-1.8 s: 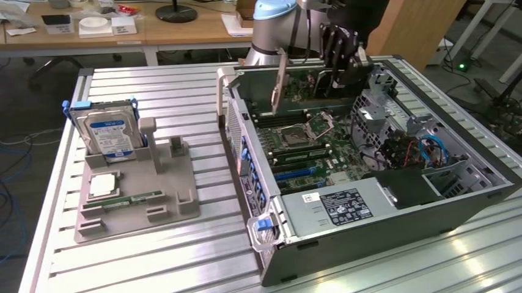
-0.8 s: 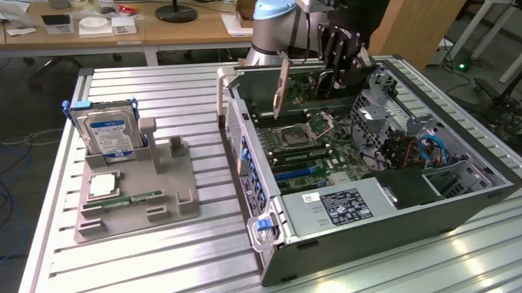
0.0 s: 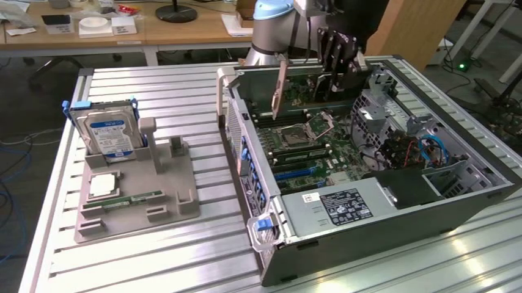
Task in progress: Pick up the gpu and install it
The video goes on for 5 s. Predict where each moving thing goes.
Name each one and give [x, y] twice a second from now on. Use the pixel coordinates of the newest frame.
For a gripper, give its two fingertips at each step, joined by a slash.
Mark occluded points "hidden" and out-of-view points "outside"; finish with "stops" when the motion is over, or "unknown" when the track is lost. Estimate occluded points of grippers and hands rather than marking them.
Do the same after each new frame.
graphics card with metal bracket: [322, 85] [321, 90] [319, 94] [318, 98] [316, 102] [314, 107] [313, 110] [312, 112] [311, 115] [311, 118] [310, 121]
gripper: [325, 92]/[330, 98] [324, 96]/[328, 103] [323, 100]/[327, 107] [321, 104]/[325, 111] [320, 107]/[324, 114] [319, 110]/[323, 117] [317, 114]/[320, 120] [316, 116]/[320, 122] [316, 118]/[320, 124] [318, 121]/[321, 128] [317, 125]/[320, 132]

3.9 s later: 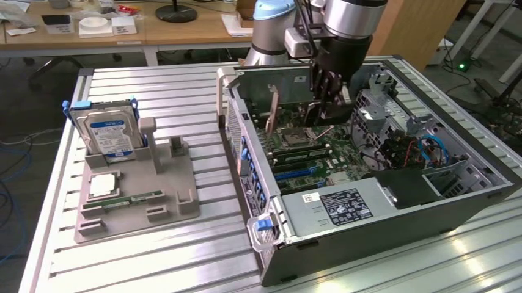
graphics card with metal bracket: [312, 114] [311, 117] [310, 120] [310, 123] [309, 126] [309, 129] [307, 132] [305, 136] [304, 138] stops
gripper: [316, 117]/[320, 124] [317, 121]/[321, 128] [317, 124]/[321, 131] [315, 127]/[319, 134] [314, 128]/[318, 135] [314, 131]/[317, 138] [313, 133]/[316, 140] [310, 136]/[313, 143] [309, 139]/[313, 146] [309, 141]/[312, 148] [307, 143]/[310, 150]

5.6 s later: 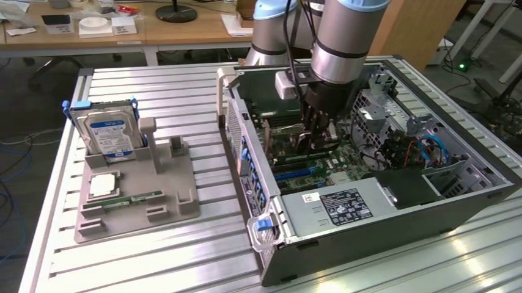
graphics card with metal bracket: [302, 144] [302, 145] [301, 147] [301, 148] [300, 150] [300, 151] [300, 152] [300, 153] stops
gripper: [307, 145]/[310, 152] [307, 147]/[310, 154] [308, 149]/[311, 156] [307, 150]/[310, 157] [307, 151]/[310, 158] [306, 152]/[309, 159] [306, 153]/[309, 160] stops

